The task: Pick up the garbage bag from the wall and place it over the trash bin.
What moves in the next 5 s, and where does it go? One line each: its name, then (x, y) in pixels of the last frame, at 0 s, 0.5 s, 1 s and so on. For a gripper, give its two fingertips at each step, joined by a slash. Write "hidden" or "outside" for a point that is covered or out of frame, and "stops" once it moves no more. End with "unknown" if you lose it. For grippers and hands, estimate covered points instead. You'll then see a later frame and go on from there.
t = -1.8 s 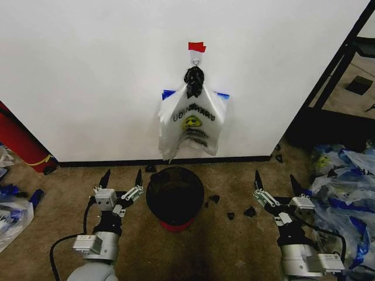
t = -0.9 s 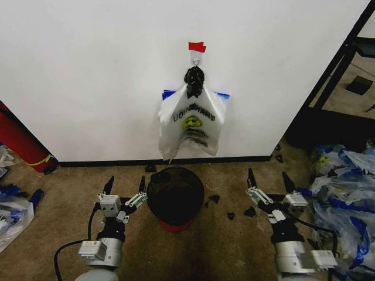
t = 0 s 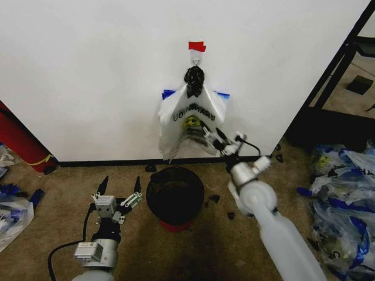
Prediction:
translucent plastic bag with blue handles: (193, 122) (193, 122) (193, 122) (193, 122) (193, 122) (193, 123) (193, 123) (193, 124) (193, 125) (196, 126) (200, 128)
robot's right gripper: (215, 127)/(202, 121) (200, 107)/(188, 99) (195, 96)/(183, 87) (194, 92)/(185, 86) (192, 90)/(190, 89) (191, 90)/(190, 89) (196, 93)/(191, 90) (194, 92)/(194, 91) (196, 99)/(196, 99) (198, 117)/(198, 117) (205, 130)/(205, 130)

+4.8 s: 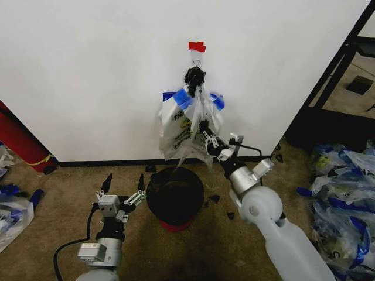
translucent plastic bag with blue handles: (199, 127) (203, 129) (207, 132) (210, 134) (211, 135) (210, 138) (209, 137) (207, 134) stops
robot's left gripper: (113, 175)/(142, 174) (116, 174)/(144, 174) (120, 174)/(148, 174) (119, 173)/(148, 173) (120, 170)/(149, 171) (119, 170)/(148, 171) (128, 166)/(157, 168) (143, 149)/(170, 152) (184, 126)/(212, 136) (199, 122)/(223, 133) (195, 123)/(215, 132)
robot's right gripper: (202, 126)/(202, 126) (211, 141)/(211, 141) (218, 156)/(218, 156) (221, 161)/(221, 161) (223, 175)/(223, 175) (221, 186)/(221, 186) (229, 165)/(228, 165) (227, 157)/(227, 157) (224, 159)/(224, 159) (230, 158)/(230, 158) (229, 158)/(229, 158)

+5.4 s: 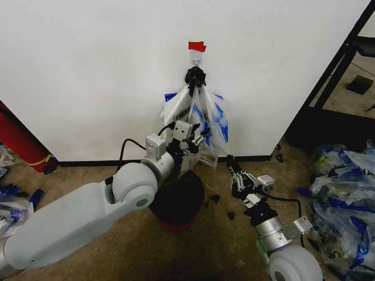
translucent plastic bag with blue handles: (206, 134) (205, 134) (201, 131) (197, 128) stops
robot's left gripper: (199, 124)/(208, 128) (200, 121)/(201, 121) (178, 118)/(178, 118) (179, 122)/(179, 122) (182, 123)/(182, 123) (183, 124)/(183, 124) stops
robot's right gripper: (229, 159)/(229, 159) (231, 158)/(230, 158) (246, 166)/(234, 167) (251, 151)/(240, 147) (222, 140)/(214, 135) (219, 135)/(212, 129) (212, 131)/(205, 126) (213, 136)/(205, 131) (209, 130)/(202, 127) (211, 127)/(209, 127) (212, 125)/(212, 125)

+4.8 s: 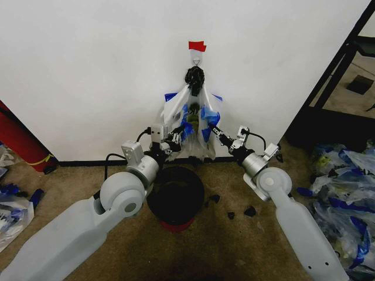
translucent plastic bag with blue handles: (196, 129) (199, 128) (199, 133) (201, 138) (202, 143) (201, 146) (200, 147) (199, 146) (199, 144) (192, 148) (178, 160)
robot's left gripper: (183, 126)/(183, 126) (177, 128)/(177, 128) (172, 136)/(172, 136) (172, 147)/(172, 147) (174, 153)/(174, 153) (174, 158)/(174, 158) (168, 167)/(168, 167) (161, 161)/(161, 161) (153, 134)/(153, 134) (133, 108)/(133, 108) (133, 124)/(133, 124)
robot's right gripper: (211, 124)/(211, 124) (216, 124)/(216, 124) (229, 139)/(229, 139) (231, 144)/(231, 144) (234, 153)/(234, 153) (238, 162)/(238, 162) (235, 170)/(235, 170) (238, 168)/(238, 168) (243, 132)/(243, 132) (239, 96)/(239, 96) (212, 112)/(212, 112)

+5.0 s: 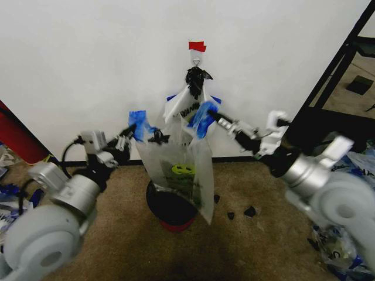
translucent plastic bag with blue handles: (178, 160) (176, 170) (175, 184) (176, 189) (176, 195) (177, 199) (177, 204) (179, 202) (182, 200) stops
robot's left gripper: (133, 124)/(133, 124) (153, 143)/(153, 143) (149, 167)/(149, 167) (145, 181)/(145, 181) (138, 198)/(138, 198) (134, 206)/(134, 206) (134, 226)/(134, 226) (139, 218)/(139, 218) (150, 217)/(150, 217) (149, 219)/(149, 219) (140, 221)/(153, 221)
robot's right gripper: (212, 112)/(212, 112) (195, 141)/(195, 141) (197, 163)/(197, 163) (206, 176)/(206, 176) (217, 194)/(217, 194) (221, 209)/(221, 209) (222, 216)/(222, 216) (223, 205)/(223, 205) (221, 200)/(221, 200) (221, 198)/(221, 198) (231, 197)/(222, 197)

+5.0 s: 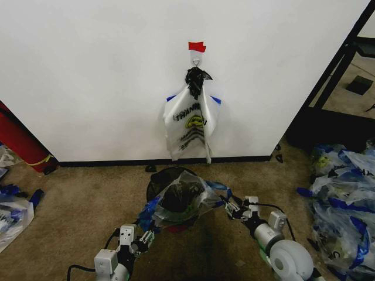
translucent plastic bag with blue handles: (183, 200) (182, 201) (182, 202) (181, 202) (181, 202) (182, 202) (184, 202) (182, 197) (177, 193) stops
red trash bin with black rim: (175, 198) (175, 198) (175, 198) (175, 198) (175, 198) (176, 198) (177, 199) (175, 195) (167, 193) stops
robot's left gripper: (140, 221)/(153, 221) (133, 212)/(159, 215) (131, 168)/(156, 171) (140, 163)/(160, 167) (152, 172)/(169, 178) (158, 175)/(167, 178) (162, 177)/(162, 177) (155, 172)/(156, 172) (142, 183)/(142, 182) (140, 192)/(140, 191) (141, 193)/(142, 193)
robot's right gripper: (231, 197)/(222, 197) (252, 191)/(233, 192) (263, 170)/(236, 175) (271, 174)/(241, 182) (271, 175)/(242, 182) (270, 173)/(241, 180) (271, 173)/(241, 179) (271, 173)/(242, 179) (271, 177)/(243, 182) stops

